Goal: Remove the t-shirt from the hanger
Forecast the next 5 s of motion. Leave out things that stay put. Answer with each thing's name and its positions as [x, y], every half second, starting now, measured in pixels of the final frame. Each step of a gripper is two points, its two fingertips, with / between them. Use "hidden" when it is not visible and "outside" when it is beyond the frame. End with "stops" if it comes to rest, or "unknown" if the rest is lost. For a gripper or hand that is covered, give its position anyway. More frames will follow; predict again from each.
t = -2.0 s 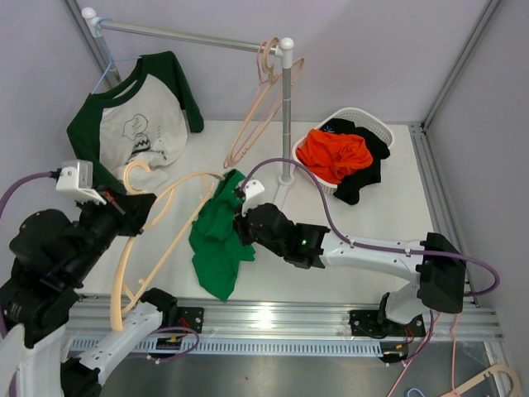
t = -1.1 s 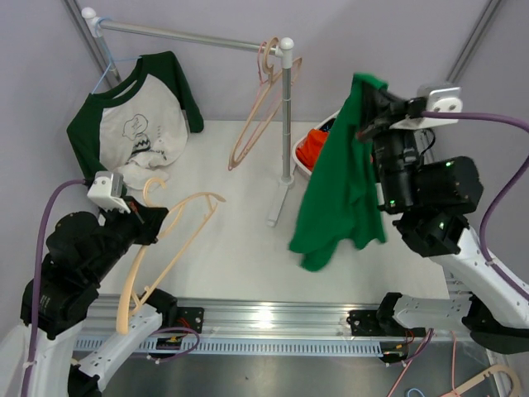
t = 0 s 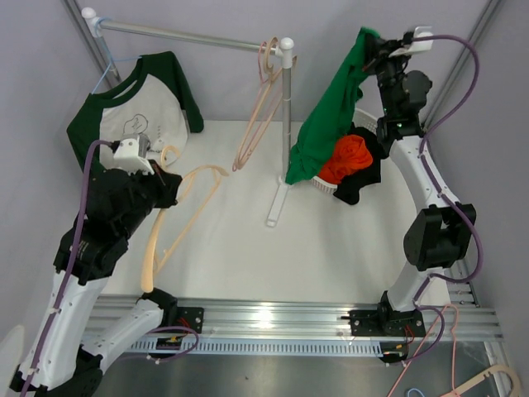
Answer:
green t-shirt: [330, 116] [320, 139] [320, 151] [322, 155] stops
beige plastic hanger: [175, 210] [183, 194] [182, 157] [182, 130] [185, 116] [199, 98] [217, 87] [236, 97] [244, 96] stops
robot's left gripper: [180, 176]/[180, 176] [185, 162]/[185, 162] [172, 110]/[172, 110] [177, 95]/[177, 95] [189, 82]/[189, 82] [205, 63]/[205, 63] [228, 53]/[228, 53] [250, 68]/[250, 68] [218, 64]/[245, 76] [109, 46]/[148, 43] [90, 59]/[122, 49]
robot's right gripper: [370, 34]/[370, 34] [341, 118]/[341, 118] [338, 189]/[339, 189] [349, 141]/[356, 142] [334, 146]/[364, 149] [343, 134]/[375, 138] [344, 136]/[375, 141] [343, 140]/[374, 144] [340, 141]/[370, 145] [336, 133]/[366, 136] [334, 129]/[365, 131]

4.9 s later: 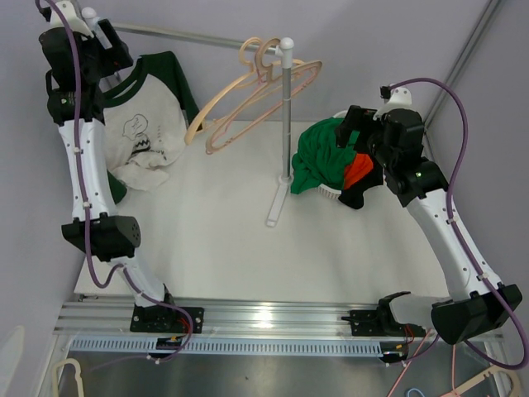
beige plastic hanger: [246, 93] [243, 97] [243, 97] [240, 97] [243, 99] [245, 102] [245, 103] [247, 103] [249, 104] [253, 105] [257, 106]
white printed shirt with green sleeves: [135, 125] [135, 125] [144, 125] [148, 129] [152, 129] [162, 119] [170, 125] [183, 153] [188, 172] [195, 202] [204, 226]
blue wire hanger: [122, 68] [122, 68] [122, 69] [125, 70] [132, 69] [143, 59] [147, 60] [157, 91] [163, 111] [167, 132] [160, 172]
robot's left gripper: [93, 56]/[125, 46] [94, 64]/[124, 53] [117, 67]/[122, 64] [120, 62]/[133, 56] [128, 56]/[128, 56] [143, 42]/[143, 42] [137, 38]/[137, 38] [154, 83]/[154, 83] [156, 97]/[156, 97] [174, 110]/[174, 110] [175, 113]/[175, 113]
robot's right gripper: [337, 128]/[367, 131] [329, 132]/[359, 134] [328, 137]/[357, 138] [327, 138]/[356, 139] [327, 138]/[356, 139] [327, 138]/[356, 138] [307, 151]/[336, 145] [217, 218]/[233, 191] [173, 242]/[181, 221] [182, 295]/[182, 295] [199, 283]/[199, 283]

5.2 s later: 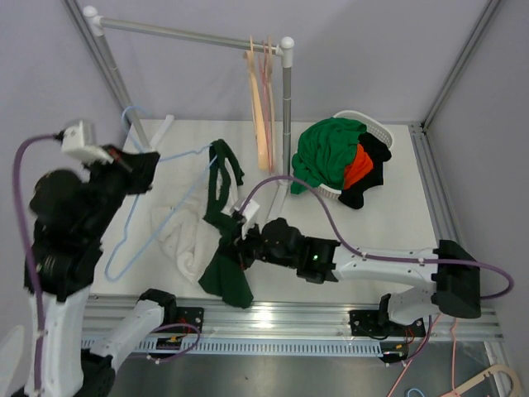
white printed shirt with green sleeves: [207, 227] [223, 232] [302, 244] [325, 177] [345, 119] [356, 123] [339, 159] [342, 163] stops
blue wire hanger: [152, 197] [137, 234] [144, 230] [146, 228] [148, 224] [157, 209] [164, 205] [179, 191] [176, 167] [177, 142] [200, 97]
robot's left gripper: [158, 150]/[158, 150] [126, 193]/[126, 193] [137, 190]/[137, 190] [140, 189]/[140, 189] [144, 187]/[144, 187] [156, 174]/[156, 174] [162, 174]/[162, 174] [190, 159]/[190, 159] [181, 132]/[181, 132] [177, 108]/[177, 108] [206, 68]/[206, 68]
robot's right gripper: [219, 249]/[219, 249] [257, 238]/[257, 238] [325, 141]/[325, 141] [340, 50]/[340, 50] outside outside [330, 136]/[330, 136] [326, 184]/[330, 184] [335, 151]/[351, 152] [345, 142]/[376, 147] [353, 143]/[384, 147]

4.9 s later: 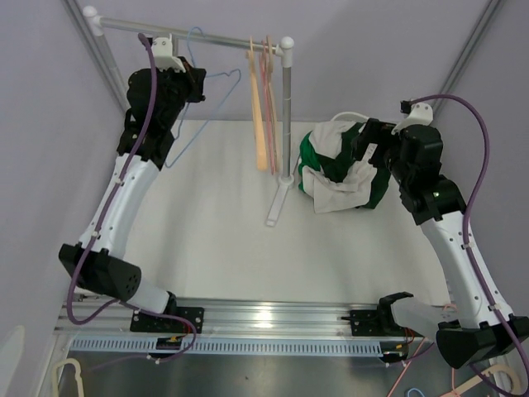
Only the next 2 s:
beige plastic hanger: [257, 106] [255, 105] [241, 103] [247, 101] [243, 98]
blue wire hanger: [198, 99] [213, 81] [222, 92] [228, 94] [229, 93]
robot's left gripper: [203, 71]/[203, 71] [221, 51]/[221, 51] [232, 66]/[232, 66] [216, 69]/[246, 74] [158, 116]/[193, 117]
robot's right gripper: [354, 140]/[386, 145] [349, 153]/[379, 157] [351, 152]/[381, 156] [353, 150]/[384, 155] [365, 133]/[397, 143]

